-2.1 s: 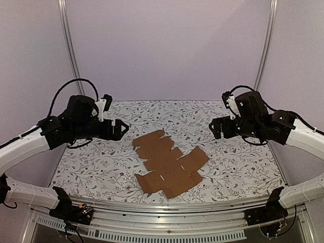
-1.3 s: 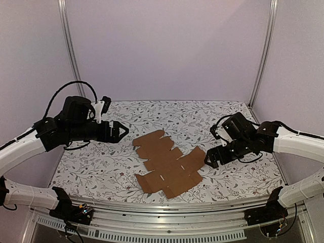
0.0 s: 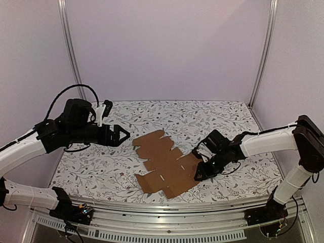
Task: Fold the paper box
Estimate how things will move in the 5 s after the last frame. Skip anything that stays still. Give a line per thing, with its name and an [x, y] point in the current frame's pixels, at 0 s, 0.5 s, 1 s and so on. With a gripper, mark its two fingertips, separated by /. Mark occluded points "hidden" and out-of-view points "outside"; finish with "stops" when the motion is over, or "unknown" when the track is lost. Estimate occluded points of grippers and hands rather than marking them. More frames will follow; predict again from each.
brown cardboard box blank: [169, 165] [170, 165] [168, 162] [163, 172] [163, 178] [164, 182] [163, 179] [162, 177] [163, 175] [168, 170] [173, 167]
robot's left gripper: [113, 134]/[130, 136] [115, 132]/[131, 134] [118, 120]/[134, 123] [123, 120]/[139, 124] [143, 123]/[154, 135] [163, 126]/[165, 140] [169, 132]/[168, 142] [170, 134]/[170, 138] [169, 139]/[169, 139] [165, 134]/[165, 134] [158, 134]/[158, 134]
robot's right gripper: [195, 179]/[198, 178] [198, 178]/[198, 178] [198, 164]/[198, 164] [198, 161]/[198, 161] [199, 157]/[199, 157] [200, 161]/[200, 161] [199, 158]/[199, 158] [198, 157]/[198, 157] [197, 152]/[197, 151] [206, 128]/[211, 119] [210, 120]/[221, 115]

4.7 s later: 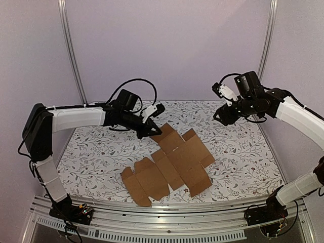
brown cardboard box blank: [171, 166] [175, 167] [179, 167] [179, 167] [177, 168] [177, 170] [178, 171] [178, 169] stops
robot's left gripper: [161, 133]/[161, 133] [154, 137]/[154, 137] [154, 140]/[154, 140] [153, 140]/[153, 140] [152, 140]/[152, 140] [147, 132]/[151, 136] [156, 122]/[156, 122] [171, 137]/[171, 137] [177, 142]/[177, 142] [181, 141]/[181, 141] [176, 143]/[176, 143]
robot's right gripper: [213, 118]/[223, 110] [204, 124]/[213, 119] [195, 129]/[201, 126] [195, 136]/[199, 134] [196, 138]/[196, 138] [194, 142]/[194, 142] [190, 145]/[190, 145] [191, 144]/[191, 144] [190, 143]/[190, 142] [190, 147]/[190, 147] [194, 144]/[194, 144]

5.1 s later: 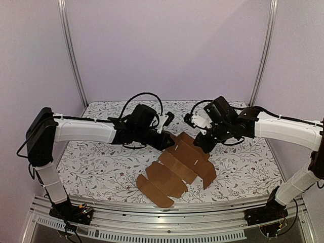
robot's left gripper: [174, 144]/[174, 144] [165, 145]/[165, 145] [161, 154]/[161, 154] [163, 159]/[163, 159] [165, 161]/[165, 161] [168, 162]/[168, 162] [172, 168]/[172, 168] [174, 171]/[174, 171] [170, 149]/[170, 149] [142, 135]/[143, 135] [143, 141]/[144, 141]
robot's right gripper: [195, 143]/[195, 143] [196, 145]/[196, 145] [197, 148]/[197, 148] [197, 147]/[197, 147] [198, 147]/[198, 147] [199, 148]/[199, 148] [199, 148]/[199, 148] [201, 150]/[201, 150] [201, 146]/[201, 146] [193, 144]/[193, 144] [186, 144]/[186, 144]

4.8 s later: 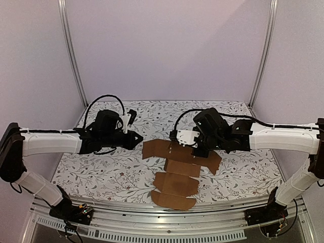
brown cardboard box blank: [179, 171] [178, 176] [178, 177] [178, 175] [178, 174] [179, 174] [179, 175] [179, 175] [177, 176] stops
robot's left gripper: [141, 139]/[142, 139] [150, 148]/[151, 149] [155, 152]/[156, 152] [157, 156]/[159, 158] [160, 160]/[163, 162] [163, 164]/[167, 168] [165, 162]/[170, 166] [166, 161]/[170, 164] [168, 161]/[168, 161] [171, 160]/[171, 160] [177, 157]/[177, 157]
robot's right gripper: [187, 143]/[188, 143] [183, 149]/[183, 149] [184, 150]/[184, 150] [182, 148]/[182, 148] [180, 150]/[180, 150] [179, 152]/[179, 151] [180, 153]/[180, 153] [181, 155]/[181, 155] [177, 157]/[178, 152] [175, 156]/[182, 141] [187, 144]/[197, 133]

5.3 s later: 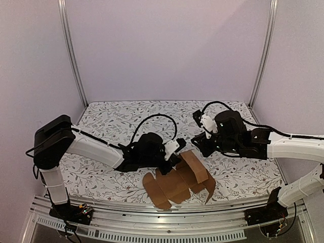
robot's left gripper: [180, 161]/[180, 161] [182, 162]/[182, 162] [182, 163]/[182, 164] [181, 164]/[183, 167] [185, 163]/[187, 166] [188, 163]/[190, 165] [190, 164]/[191, 166] [194, 164]/[194, 164] [193, 163]/[193, 163] [180, 151]/[180, 151] [171, 149]/[171, 149]
robot's right gripper: [192, 140]/[195, 139] [188, 148]/[188, 148] [184, 151]/[184, 151] [183, 152]/[183, 152] [183, 153]/[183, 153] [184, 153]/[184, 153] [185, 154]/[185, 154] [185, 154]/[185, 154] [186, 154]/[187, 154] [187, 147]/[196, 144] [189, 149]/[200, 147]

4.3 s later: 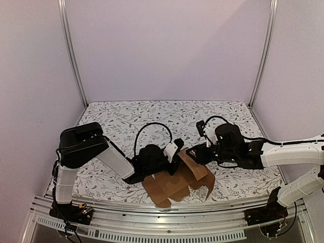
brown cardboard box blank: [179, 177] [178, 177] [178, 176] [178, 176] [177, 176] [177, 175] [177, 175] [178, 175] [178, 172] [175, 158] [172, 146]
robot's left gripper: [185, 156]/[185, 156] [172, 148]/[172, 148] [172, 153]/[172, 153] [169, 156]/[174, 159] [170, 159]/[171, 159] [169, 158]/[169, 158] [168, 159]/[169, 159] [169, 158]/[169, 158] [169, 154]/[169, 154] [163, 140]/[164, 140] [161, 131]/[161, 131]
robot's right gripper: [187, 151]/[193, 149] [188, 148]/[199, 146] [186, 146]/[197, 145] [185, 149]/[196, 148] [186, 150]/[196, 149] [186, 155]/[197, 156] [183, 154]/[193, 157] [186, 155]/[190, 156] [186, 148]/[193, 151] [206, 134]/[214, 137] [222, 138]/[231, 140]

